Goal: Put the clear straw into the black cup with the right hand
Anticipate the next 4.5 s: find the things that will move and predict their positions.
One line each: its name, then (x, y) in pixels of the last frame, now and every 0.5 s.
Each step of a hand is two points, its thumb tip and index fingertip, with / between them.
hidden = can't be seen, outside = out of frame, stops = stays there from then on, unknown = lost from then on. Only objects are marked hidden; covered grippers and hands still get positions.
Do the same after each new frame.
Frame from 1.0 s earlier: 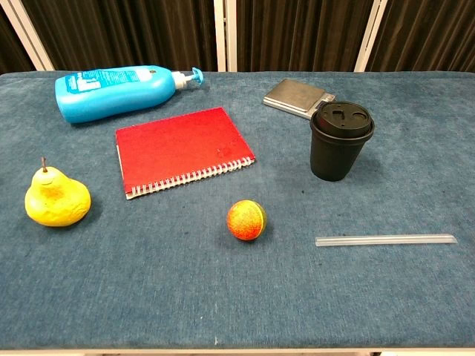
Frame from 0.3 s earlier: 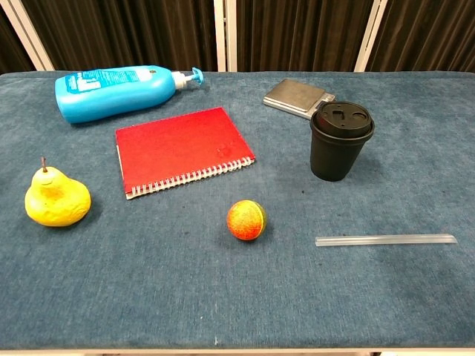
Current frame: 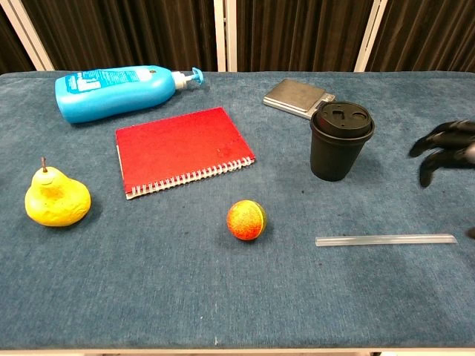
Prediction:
clear straw: (386, 240) (386, 240) (386, 240) (383, 205) (370, 118) (381, 38) (370, 36) (360, 54) (357, 78) (360, 102)
right robot hand: (468, 233)/(425, 184) (384, 246)/(365, 226) (374, 252)/(359, 234) (371, 219)/(363, 206) (375, 123)/(366, 107) (382, 25)/(384, 18) (369, 24)/(370, 14) (356, 43)/(356, 32) (360, 57)/(356, 43) outside

